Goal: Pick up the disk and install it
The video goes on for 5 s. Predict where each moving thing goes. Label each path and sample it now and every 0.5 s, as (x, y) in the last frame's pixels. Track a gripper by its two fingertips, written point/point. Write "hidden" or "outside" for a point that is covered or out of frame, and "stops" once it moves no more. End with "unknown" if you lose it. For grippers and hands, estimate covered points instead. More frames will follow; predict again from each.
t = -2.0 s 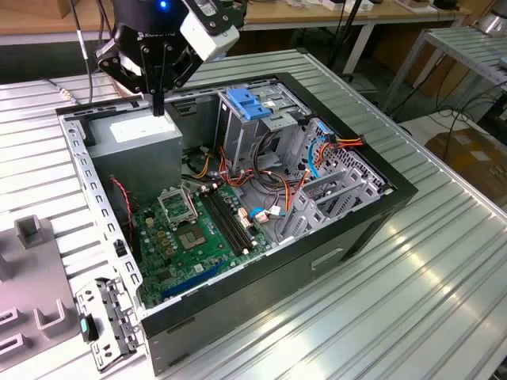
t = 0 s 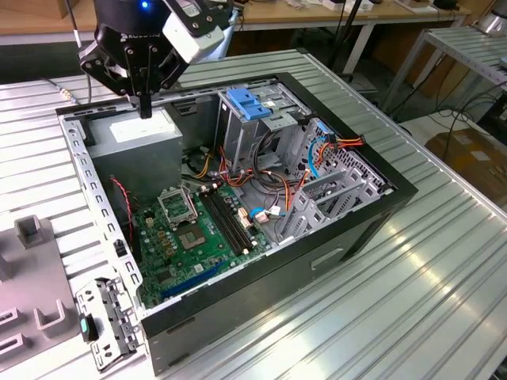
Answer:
gripper: (145, 115)/(145, 115) (143, 115)/(142, 116) (140, 116)/(140, 116) (138, 116)/(137, 116) (135, 117)/(134, 117) (131, 118)/(131, 118) (127, 118)/(127, 118) (124, 119)/(123, 119) (121, 120)/(120, 120) (114, 120)/(114, 120) (110, 119)/(110, 119)

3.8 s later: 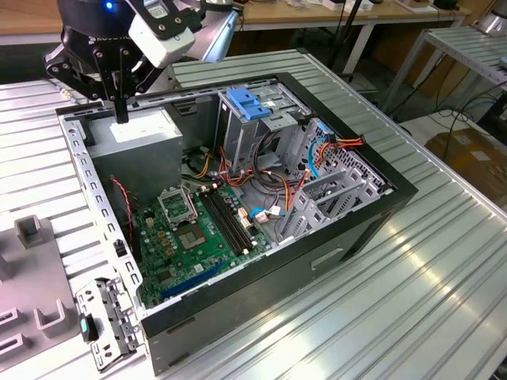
gripper: (122, 119)/(122, 120) (117, 120)/(117, 120) (112, 119)/(111, 119) (105, 120)/(104, 120) (96, 121)/(96, 121) (87, 123)/(87, 123) (80, 124)/(79, 124) (73, 125)/(72, 125) (63, 126)/(62, 126) (51, 128)/(50, 128) (43, 129)/(43, 129)

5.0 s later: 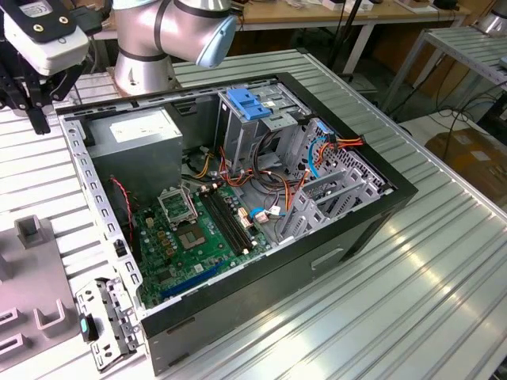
gripper: (43, 129)/(43, 129) (35, 130)/(34, 130) (18, 132)/(18, 132) (8, 131)/(7, 131) (6, 131)/(6, 131) (5, 131)/(5, 131) outside outside outside outside outside

